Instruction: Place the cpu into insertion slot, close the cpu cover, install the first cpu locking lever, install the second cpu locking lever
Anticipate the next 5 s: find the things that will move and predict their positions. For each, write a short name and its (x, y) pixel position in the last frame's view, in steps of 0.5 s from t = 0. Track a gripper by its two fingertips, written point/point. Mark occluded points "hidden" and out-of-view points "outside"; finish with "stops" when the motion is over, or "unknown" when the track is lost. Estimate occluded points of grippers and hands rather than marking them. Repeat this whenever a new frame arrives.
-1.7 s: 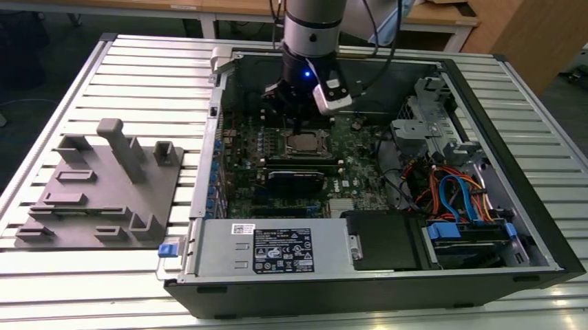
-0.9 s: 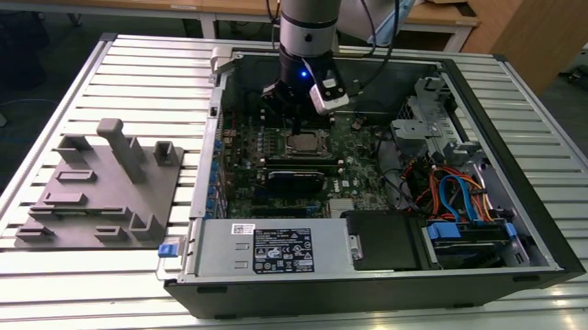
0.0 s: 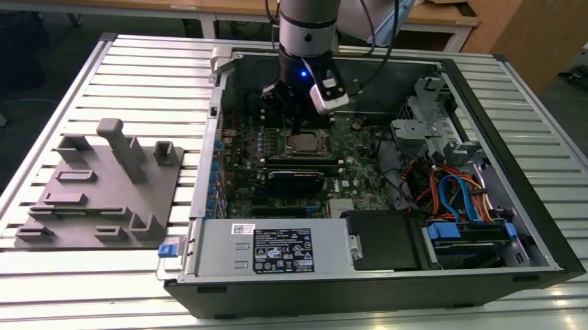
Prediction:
gripper: (295, 137)/(295, 137) (295, 136)/(295, 136) (294, 136)/(294, 136) (290, 136)/(290, 136) (285, 135)/(285, 135) (283, 135)/(283, 135) (282, 133)/(282, 133) (279, 130)/(279, 130) (277, 126)/(277, 126) (276, 123)/(276, 123) (276, 120)/(276, 120)

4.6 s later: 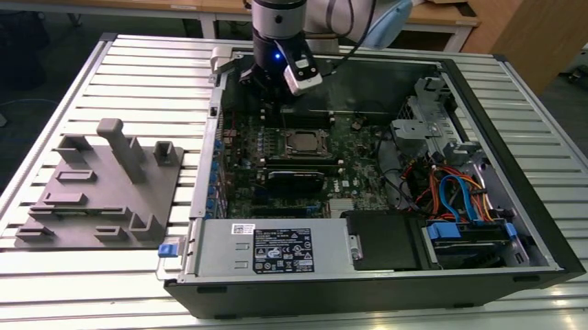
metal cpu locking lever: (283, 119) (283, 119) (283, 119) (283, 119) (284, 119) (286, 118) (291, 120) (295, 121) stops
gripper: (276, 122)/(276, 122) (276, 120)/(276, 120) (276, 118)/(276, 118) (276, 118)/(276, 118) (278, 118)/(278, 118) (282, 118)/(282, 118) (284, 118)/(284, 118) (284, 118)/(284, 118) (284, 118)/(284, 118) (288, 118)/(287, 118) (292, 119)/(292, 119)

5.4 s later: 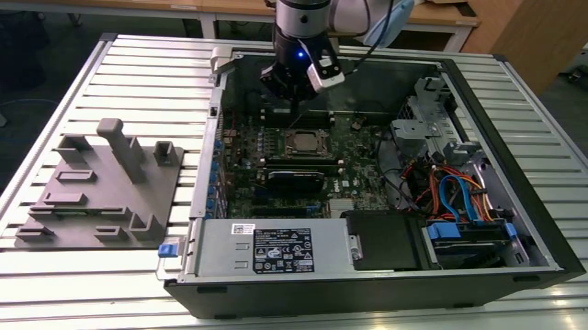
gripper: (293, 117)/(293, 117) (294, 118)/(294, 118) (297, 117)/(297, 117) (297, 118)/(297, 118) (297, 118)/(297, 118) (299, 118)/(298, 118) (300, 118)/(300, 118) (302, 119)/(301, 119) (304, 120)/(304, 120) stops

